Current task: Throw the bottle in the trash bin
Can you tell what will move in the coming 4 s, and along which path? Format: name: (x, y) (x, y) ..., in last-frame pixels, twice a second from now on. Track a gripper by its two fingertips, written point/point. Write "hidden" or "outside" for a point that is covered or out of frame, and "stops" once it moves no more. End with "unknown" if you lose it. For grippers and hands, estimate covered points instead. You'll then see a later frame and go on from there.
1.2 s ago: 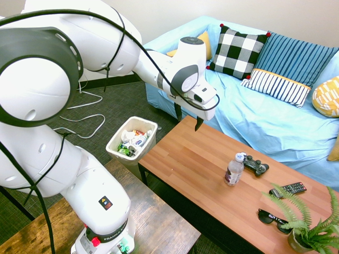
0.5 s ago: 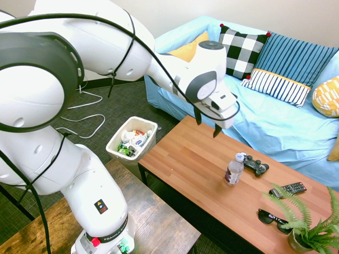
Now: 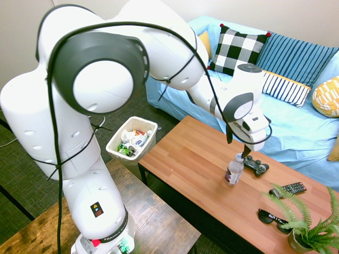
clear plastic bottle: (235, 170) (235, 170) (235, 170) (236, 171) (237, 169) (236, 150) (190, 104) (152, 103) (136, 117)
gripper: (243, 155)/(230, 141) (245, 164)/(234, 151) (243, 171)/(233, 158) (243, 168)/(234, 157) (242, 166)/(237, 159) (243, 143)/(239, 138) (194, 88)/(190, 85) (148, 91)/(144, 89) (129, 109)/(125, 108)

